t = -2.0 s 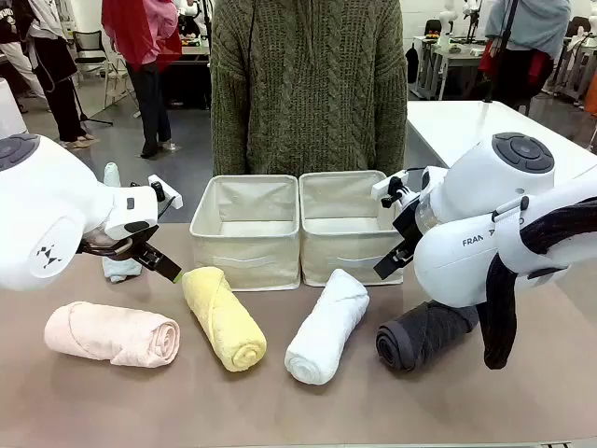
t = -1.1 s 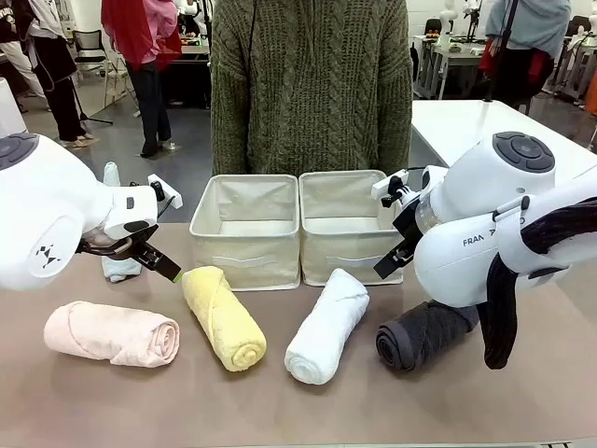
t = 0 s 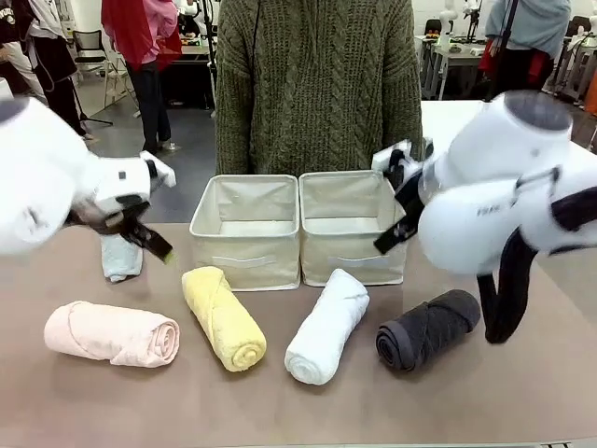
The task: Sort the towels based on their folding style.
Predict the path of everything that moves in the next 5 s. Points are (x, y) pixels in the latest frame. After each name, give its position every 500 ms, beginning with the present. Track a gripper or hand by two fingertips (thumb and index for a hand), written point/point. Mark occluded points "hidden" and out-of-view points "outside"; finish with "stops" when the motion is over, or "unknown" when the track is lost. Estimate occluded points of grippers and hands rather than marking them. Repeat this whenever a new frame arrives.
hand on the right: outside outside outside outside outside outside outside (410, 98)/(426, 118) (408, 155)/(442, 183) (409, 262)/(443, 305) (409, 292)/(441, 337)
robot's left gripper: (170, 261)/(138, 242) (123, 161)/(86, 141) (119, 151)/(80, 131) (87, 144)/(67, 133) outside outside outside stops
robot's right gripper: (412, 231)/(379, 252) (443, 137)/(399, 157) (443, 139)/(399, 159) (456, 131)/(428, 138) (583, 105)/(587, 91) outside outside outside stops

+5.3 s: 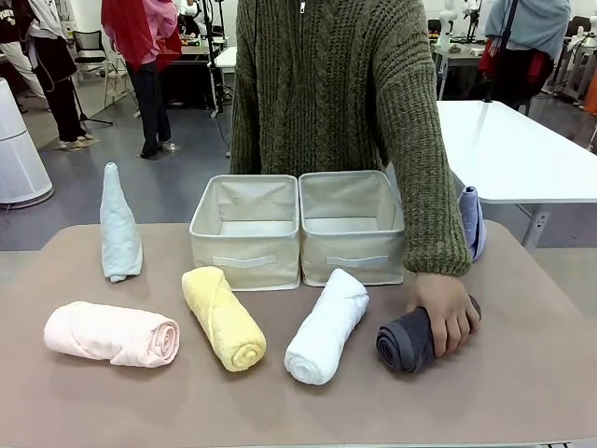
dark gray rolled towel: (428, 332) (426, 323) (430, 282) (411, 192) (387, 126) (348, 165) (346, 200) (344, 211) stops
hand on the left: outside outside outside outside (279, 170)/(278, 182) (307, 154)/(310, 171) (309, 156)/(312, 174) (310, 159)/(312, 175) (303, 160)/(306, 174) (295, 161)/(299, 172) (290, 161)/(296, 170)
hand on the right: (409, 311)/(439, 356) (410, 301)/(437, 344) (419, 260)/(451, 302) (407, 167)/(420, 208) (390, 99)/(384, 139) (351, 145)/(341, 181) (340, 181)/(337, 215) (331, 197)/(330, 226) (339, 190)/(340, 213) (352, 177)/(356, 193) outside
robot's left gripper: outside outside outside outside (77, 169)/(52, 162) (98, 175)/(71, 172) (100, 173)/(70, 170) (126, 181)/(87, 174) (131, 193)/(91, 190) (122, 192)/(108, 192) (117, 191)/(113, 191)

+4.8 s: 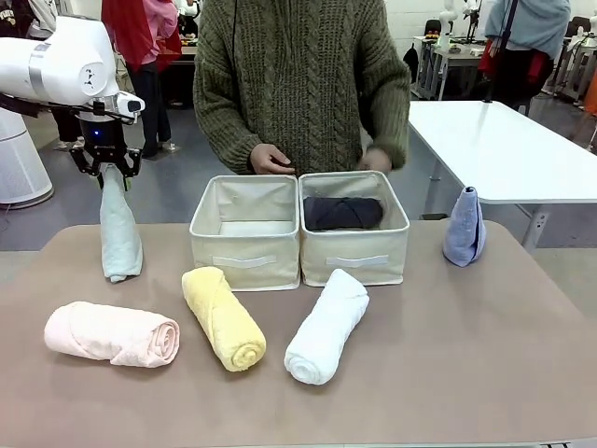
yellow rolled towel: (223, 318) (223, 318) (223, 318) (223, 318) (223, 318) (223, 318) (223, 318) (222, 318) (236, 257) (258, 156) (321, 124)
light blue triangular folded towel: (120, 229) (120, 229) (99, 200) (62, 167) (19, 189) hidden hidden hidden hidden hidden (35, 170)
hand on the left: (290, 161)/(295, 171) (290, 160)/(296, 169) (284, 147)/(289, 157) (269, 134)/(270, 146) (236, 157)/(223, 172) (226, 214)/(203, 238) (232, 294)/(200, 329) (233, 300)/(204, 336) (239, 237)/(216, 280) (256, 134)/(240, 191) (320, 105)/(323, 140)
hand on the right: (359, 169)/(365, 181) outside outside outside outside outside (398, 203)/(402, 212) (399, 203)/(403, 212) (401, 205)/(405, 215) (403, 207)/(408, 219) (398, 198)/(403, 214)
robot's left gripper: (128, 190)/(102, 188) (119, 191)/(111, 191) (112, 171)/(104, 171) (65, 106)/(58, 105) (31, 134)/(27, 133) outside outside outside outside outside outside

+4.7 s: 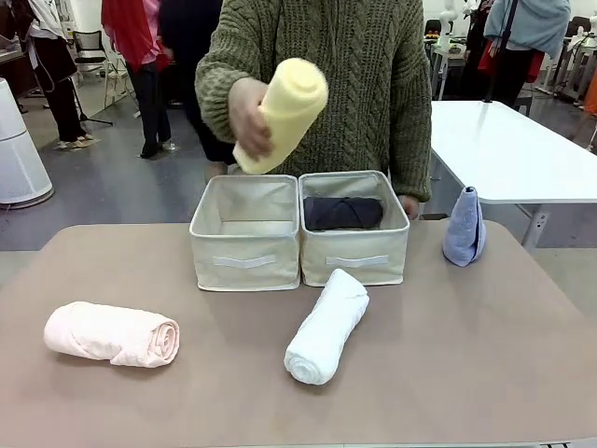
yellow rolled towel: (281, 116) (348, 129) (359, 184) (354, 198) (350, 211) (349, 221) (348, 224) stops
light blue triangular folded towel: hidden (35, 170) (54, 173) (97, 159) (142, 148) (187, 149) (198, 152) (210, 155) (229, 177) (249, 198) (265, 219)
hand on the left: (277, 96)/(269, 152) (349, 110)/(359, 132) (363, 163)/(374, 186) (358, 179)/(364, 202) (355, 195)/(356, 217) (360, 205)/(360, 229) (370, 211)/(364, 231) (380, 216)/(368, 232) (336, 201)/(327, 215) (292, 186)/(286, 198) (257, 174)/(254, 185)
hand on the right: (402, 204)/(408, 218) (395, 194)/(400, 211) (401, 171)/(395, 190) (391, 171)/(390, 187) (383, 172)/(387, 185) (381, 175)/(387, 186) (381, 174)/(387, 186) (381, 174)/(386, 186) outside outside outside
robot's left gripper: outside (28, 120)/(25, 117) (61, 122)/(58, 119) (81, 112)/(80, 108) (151, 106)/(151, 101) (197, 108)/(198, 104) (198, 110)/(199, 106) (225, 116)/(226, 112) (261, 136)/(263, 132) (267, 160)/(269, 157) (278, 199)/(280, 195)

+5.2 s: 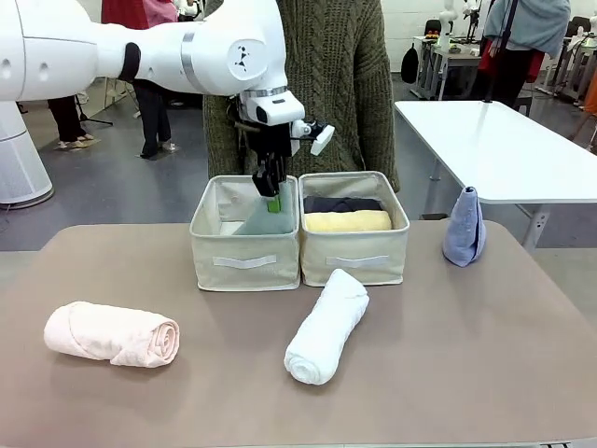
pink rolled towel: (112, 334) (112, 334) (112, 334) (112, 334) (112, 334) (112, 334) (112, 334) (112, 334) (112, 335) (112, 335) (115, 311)
hand on the left: outside outside outside outside (175, 147)/(159, 152) (150, 190)/(132, 200) (125, 232)/(105, 249) (124, 277)/(101, 305) (133, 308)/(107, 349) (133, 310)/(112, 351) (133, 285)/(110, 323)
robot's left gripper: (277, 212)/(279, 208) (269, 223)/(281, 207) (268, 223)/(281, 205) (263, 207)/(276, 188) (124, 149)/(142, 131) (31, 169)/(42, 147) outside outside stops

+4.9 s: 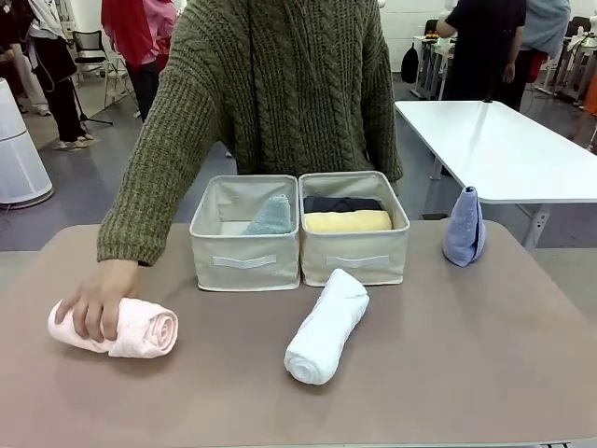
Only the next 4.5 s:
pink rolled towel: (113, 327) (122, 247) (164, 143) (256, 90) (327, 88) (364, 129) (360, 165) (356, 201) (352, 237) (352, 240)
hand on the left: (132, 301)/(110, 340) (138, 221)/(110, 257) (174, 109)/(149, 151) (245, 59)/(254, 81) (319, 64)/(331, 88) (355, 111)/(369, 132) (357, 148)/(368, 168) (358, 186)/(366, 205) (359, 223)/(364, 242) (356, 224)/(361, 243)
hand on the right: (390, 188)/(394, 198) (394, 194)/(398, 204) (396, 199)/(401, 211) (386, 182)/(393, 196) (380, 168)/(387, 181) stops
robot's right gripper: outside outside outside outside outside (544, 148)/(544, 146) outside (588, 155)/(592, 161) (509, 174)/(484, 187) (510, 173)/(484, 184)

